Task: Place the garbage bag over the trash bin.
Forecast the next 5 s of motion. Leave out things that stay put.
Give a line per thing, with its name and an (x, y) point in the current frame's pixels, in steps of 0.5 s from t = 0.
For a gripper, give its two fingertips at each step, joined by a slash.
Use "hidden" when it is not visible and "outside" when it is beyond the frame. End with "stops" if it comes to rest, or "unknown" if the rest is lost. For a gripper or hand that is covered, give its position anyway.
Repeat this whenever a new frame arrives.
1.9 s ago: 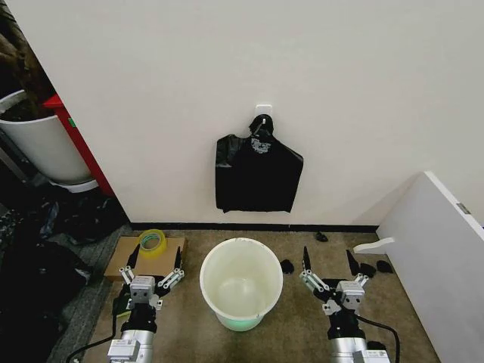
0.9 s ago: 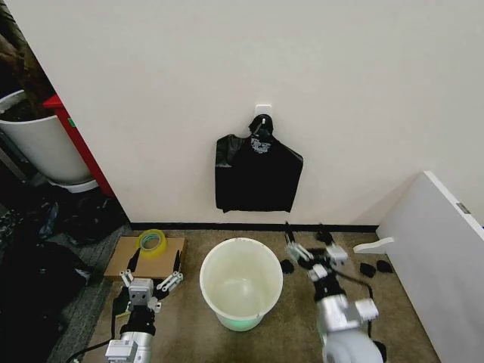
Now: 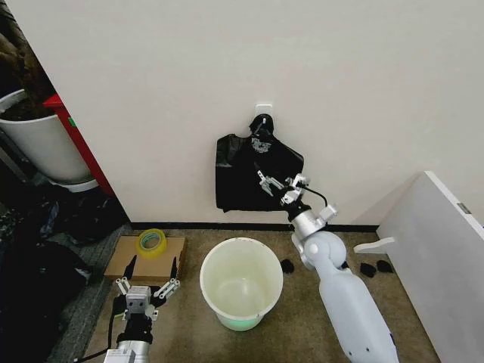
black garbage bag: (258, 171) (258, 171) (258, 171) (258, 171) (261, 174) (263, 186) (263, 198) (257, 204) (259, 201) (266, 191) (265, 190)
robot's left gripper: (137, 258)/(174, 259) (137, 258)/(174, 259) (136, 257)/(174, 258) (136, 257)/(173, 258) (139, 256)/(176, 258) (142, 255)/(178, 257) (141, 254)/(178, 256) (142, 254)/(178, 256) (148, 243)/(185, 246) (188, 204)/(221, 222) (232, 170)/(259, 191)
robot's right gripper: (274, 165)/(257, 164) (272, 150)/(257, 145) (262, 145)/(256, 142) (261, 145)/(261, 145) (260, 173)/(260, 173) (255, 226)/(254, 226) (246, 272)/(246, 272) (240, 295)/(239, 295) (250, 266)/(250, 266) (266, 236)/(266, 236) (267, 232)/(267, 232)

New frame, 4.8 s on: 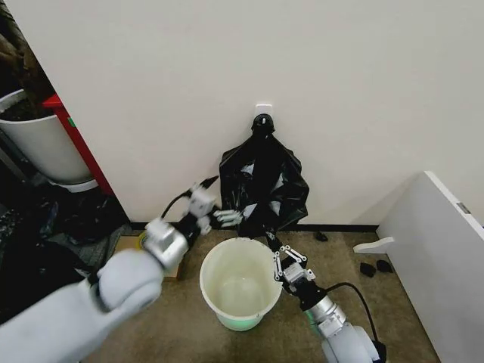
black garbage bag: (265, 190) (265, 190) (265, 190) (265, 189) (266, 188) (264, 188) (262, 188) (252, 191) (243, 195) stops
robot's left gripper: (216, 182)/(246, 201) (246, 166)/(271, 189) (248, 184)/(269, 206) (250, 192)/(259, 201) (241, 194)/(241, 194) (239, 176)/(239, 176) (237, 188)/(237, 188) (226, 189)/(226, 190) (228, 192)/(228, 192) (226, 199)/(226, 199) (225, 202)/(225, 202)
robot's right gripper: (266, 233)/(266, 233) (266, 232)/(266, 232) (268, 231)/(268, 232) (272, 227)/(272, 227) (276, 223)/(276, 223) (283, 226)/(272, 231) (308, 204)/(277, 217) (313, 220)/(284, 243) (297, 196)/(268, 212) (265, 199)/(241, 214) (259, 206)/(246, 215)

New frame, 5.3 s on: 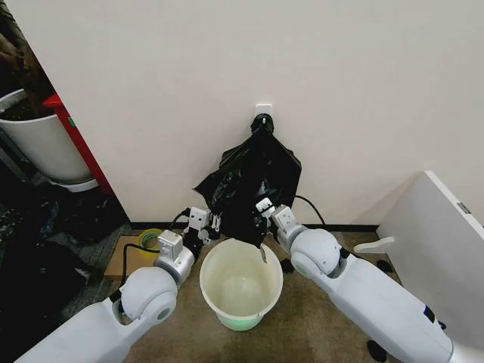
black garbage bag: (242, 197) (245, 197) (251, 210) (245, 236) (238, 239) (234, 245) (236, 258) (238, 270) (242, 274) (240, 281) (239, 289)
robot's left gripper: (222, 206)/(222, 206) (219, 204)/(219, 204) (223, 209)/(223, 209) (230, 240)/(230, 240) (214, 215)/(214, 215) (206, 210)/(206, 210) (201, 237)/(201, 237) (202, 255)/(202, 255) (219, 255)/(219, 255) (208, 272)/(208, 272) (201, 301)/(201, 301)
robot's right gripper: (256, 208)/(252, 211) (262, 204)/(262, 204) (270, 186)/(270, 186) (264, 213)/(264, 213) (255, 215)/(255, 215) (254, 224)/(254, 224) (267, 251)/(267, 251) (283, 268)/(283, 268) (281, 266)/(281, 266) (289, 285)/(288, 285) (288, 303)/(287, 303)

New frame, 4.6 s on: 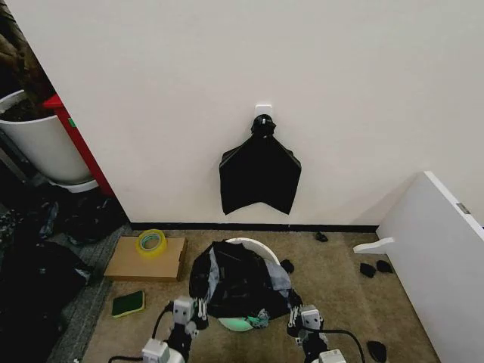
black garbage bag: (240, 283) (238, 290) stops
robot's left gripper: (208, 282)/(208, 282) (200, 302)/(200, 302) (197, 298)/(197, 298) (194, 295)/(194, 295) (189, 296)/(199, 299) (176, 297)/(204, 304) (147, 282)/(179, 283) (154, 266)/(186, 267) (156, 275)/(189, 280) (153, 284)/(186, 288) (157, 287)/(190, 291)
robot's right gripper: (289, 291)/(288, 291) (287, 305)/(287, 305) (281, 300)/(280, 300) (279, 297)/(279, 297) (285, 302)/(276, 307) (299, 298)/(273, 313) (305, 289)/(276, 305) (306, 251)/(280, 263) (283, 223)/(268, 237) (266, 233)/(254, 249) (258, 240)/(251, 250)

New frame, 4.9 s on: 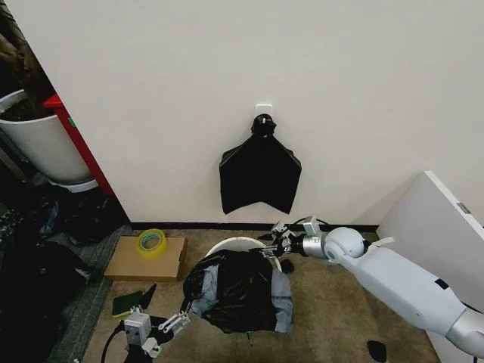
black garbage bag: (239, 291) (240, 290) (245, 282) (255, 272) (254, 263) (252, 260) (250, 265) stops
white plastic trash bin: (241, 284) (242, 282) (247, 274) (261, 267) (260, 259) (259, 260) (257, 264) stops
robot's left gripper: (156, 287)/(188, 290) (158, 287)/(191, 291) (158, 285)/(190, 288) (155, 280)/(187, 282) (153, 277)/(185, 278) (158, 276)/(190, 279) (159, 278)/(191, 281) (162, 279)/(194, 281) (171, 284)/(203, 288) (175, 289)/(206, 293) (177, 289)/(208, 294)
robot's right gripper: (258, 239)/(251, 250) (253, 244)/(252, 246) (255, 240)/(255, 241) (286, 237)/(285, 237) (291, 238)/(290, 237) (294, 241)/(294, 241) (288, 250)/(288, 250) (307, 242)/(297, 238) (298, 241)/(277, 250) (277, 237)/(263, 246) (272, 239)/(268, 241)

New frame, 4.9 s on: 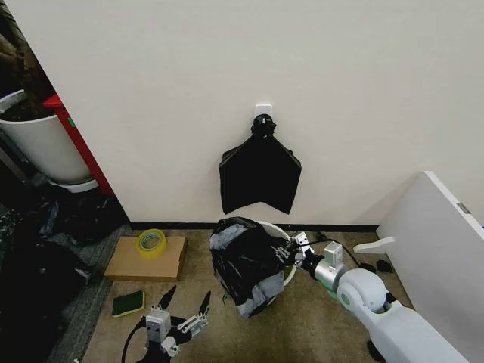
black garbage bag: (250, 265) (250, 264) (251, 263) (252, 263) (252, 263) (252, 262) (253, 260) (249, 254) (239, 249) (235, 254) (237, 260)
white plastic trash bin: (256, 264) (256, 264) (256, 264) (256, 264) (256, 264) (256, 264) (258, 267) (252, 261) (235, 248) (229, 253) (234, 259)
robot's left gripper: (176, 289)/(208, 294) (183, 285)/(213, 292) (188, 274)/(216, 280) (213, 264)/(239, 269) (215, 259)/(240, 261) (221, 264)/(243, 264) (227, 264)/(233, 264) (221, 260)/(221, 260) (199, 245)/(200, 245) (190, 249)/(190, 249) (192, 251)/(192, 250)
robot's right gripper: (273, 238)/(267, 242) (272, 241)/(272, 241) (281, 236)/(281, 236) (284, 236)/(284, 236) (284, 237)/(284, 238) (284, 237)/(284, 237) (284, 238)/(284, 238) (283, 238)/(283, 238) (283, 236)/(283, 236) (284, 247)/(283, 247) (296, 228)/(283, 239)

